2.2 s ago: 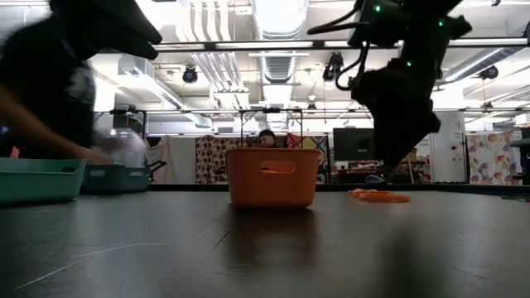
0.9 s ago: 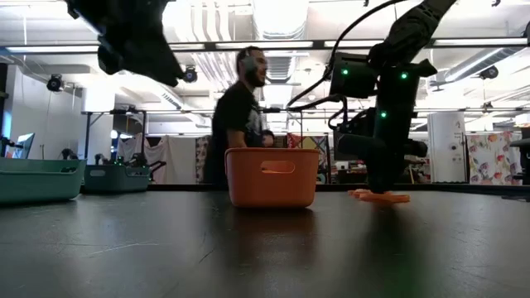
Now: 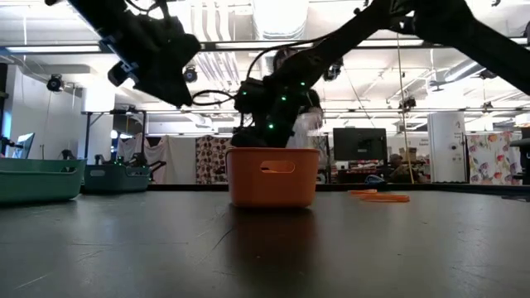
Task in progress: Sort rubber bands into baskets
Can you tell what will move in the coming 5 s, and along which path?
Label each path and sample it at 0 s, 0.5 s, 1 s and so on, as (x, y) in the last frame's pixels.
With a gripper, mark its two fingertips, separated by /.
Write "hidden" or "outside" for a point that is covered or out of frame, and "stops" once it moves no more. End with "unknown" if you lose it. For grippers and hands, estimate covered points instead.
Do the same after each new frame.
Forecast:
left gripper: (180, 108)/(191, 104) (162, 141)/(177, 141) (185, 164)/(197, 161) (206, 172)/(215, 171) (226, 180)/(234, 180) (244, 185)/(250, 184) (253, 172)/(259, 171) (263, 159)/(268, 158) (265, 172)/(270, 171) (255, 157)/(278, 141) (255, 119)/(266, 94)
right gripper: (257, 187)/(263, 187) (262, 177)/(273, 177) (291, 119)/(306, 127) (311, 116)/(326, 124) (331, 112)/(346, 121) (347, 113)/(362, 122) (352, 129)/(364, 134) (357, 146)/(365, 147) (353, 164)/(360, 162) (343, 185)/(350, 184) (340, 182)/(354, 184)

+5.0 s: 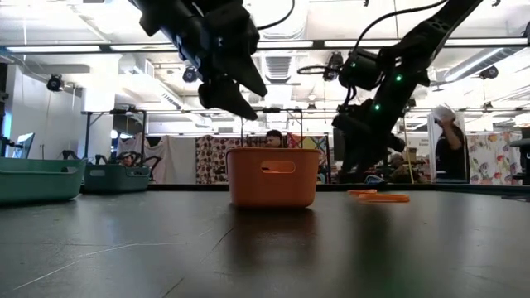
orange rubber band: (363, 192) (362, 190) (364, 192) (365, 192) hidden hidden (232, 195) stops
left gripper: (255, 119)/(266, 94) (223, 118)/(225, 94) (198, 124)/(202, 98) (195, 122)/(197, 98) (194, 116)/(195, 96) (189, 116)/(191, 98) (180, 123)/(185, 104) (197, 135)/(207, 119) (220, 148)/(236, 137) (226, 166)/(247, 160) (208, 193)/(232, 191)
right gripper: (340, 182)/(354, 184) (337, 192)/(348, 194) (346, 194)/(354, 194) (349, 194)/(355, 194) (321, 181)/(326, 181) (278, 167)/(287, 167) (238, 159)/(253, 159) (273, 136)/(287, 139) (327, 110)/(338, 116) (359, 89)/(370, 97) (359, 76)/(373, 84)

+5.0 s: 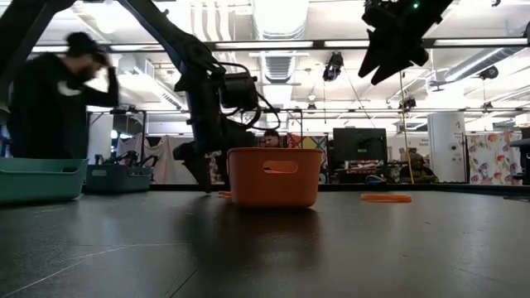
orange rubber band: (232, 195) (236, 172) (240, 149) (251, 140) (277, 168) stops
left gripper: (208, 193)/(232, 191) (224, 167)/(241, 165) (240, 141)/(250, 139) (256, 131)/(260, 129) (253, 164)/(264, 161) (235, 152)/(251, 144) (218, 126)/(229, 113) (186, 113)/(195, 99) (165, 109)/(174, 94) (192, 135)/(201, 124) (219, 161)/(227, 154)
right gripper: (359, 76)/(373, 84) (357, 74)/(371, 84) (355, 71)/(370, 83) (361, 88)/(377, 99) (382, 165)/(398, 166) (375, 194)/(388, 194) (348, 196)/(355, 196) (296, 190)/(303, 190) (259, 172)/(267, 173) (281, 104)/(292, 111) (303, 36)/(318, 50)

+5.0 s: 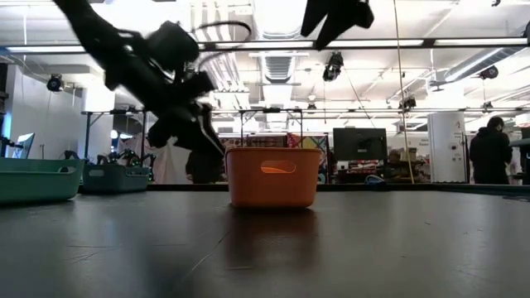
black rubber band: (517, 198) (517, 198) (517, 198) (517, 198) (511, 198) (506, 197) (482, 196) (383, 194) (278, 193) (235, 193) (235, 193)
left gripper: (219, 161)/(227, 154) (230, 180)/(242, 175) (237, 190)/(252, 187) (243, 190)/(249, 189) (252, 172)/(257, 170) (260, 153)/(265, 151) (256, 137)/(260, 134) (200, 127)/(205, 124) (162, 120)/(167, 107) (175, 107)/(180, 87) (210, 109)/(217, 95)
right gripper: (303, 36)/(318, 50) (311, 36)/(329, 53) (377, 77)/(395, 86) (468, 164)/(495, 166) (479, 175)/(499, 176) (490, 186)/(503, 187) (476, 194)/(483, 194) (362, 190)/(368, 190) (277, 189)/(283, 189) (252, 179)/(262, 179) (278, 130)/(291, 134)

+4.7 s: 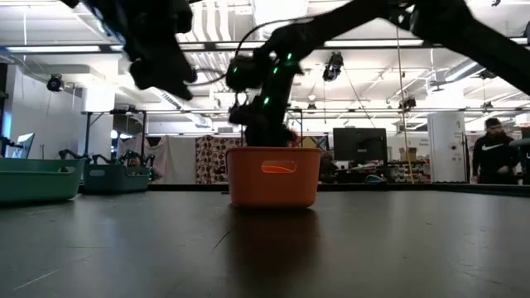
black rubber band: (235, 193) (235, 193) (235, 193) (234, 193) (232, 193) (205, 175) (161, 154) (137, 156) (128, 167) hidden hidden
left gripper: (190, 99)/(195, 79) (220, 131)/(229, 121) (232, 171)/(246, 167) (234, 188)/(250, 185) (235, 190)/(245, 190) (206, 172)/(210, 172) (160, 147)/(164, 147) (136, 150)/(139, 150) (130, 156)/(134, 155) (152, 115)/(154, 108) (173, 73)/(173, 60)
right gripper: (253, 171)/(265, 172) (300, 105)/(313, 109) (347, 68)/(363, 80) (357, 60)/(376, 76) (349, 54)/(368, 71) (348, 50)/(366, 67) (348, 53)/(364, 67) (346, 54)/(362, 66) (342, 54)/(357, 64) (326, 54)/(338, 58) (310, 55)/(319, 52)

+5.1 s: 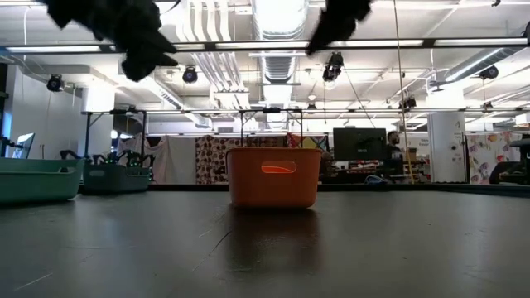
left gripper: (177, 65)/(177, 50) (181, 66)/(183, 54) (185, 68)/(188, 58) (173, 64)/(177, 57) (148, 64)/(151, 60) (142, 80)/(144, 76) (138, 101)/(141, 97) (139, 104)/(141, 100) stops
right gripper: (307, 55)/(315, 51) (324, 68)/(330, 67) (340, 81)/(346, 83) (379, 76)/(384, 79) (421, 57)/(424, 61) (413, 66)/(416, 70) stops

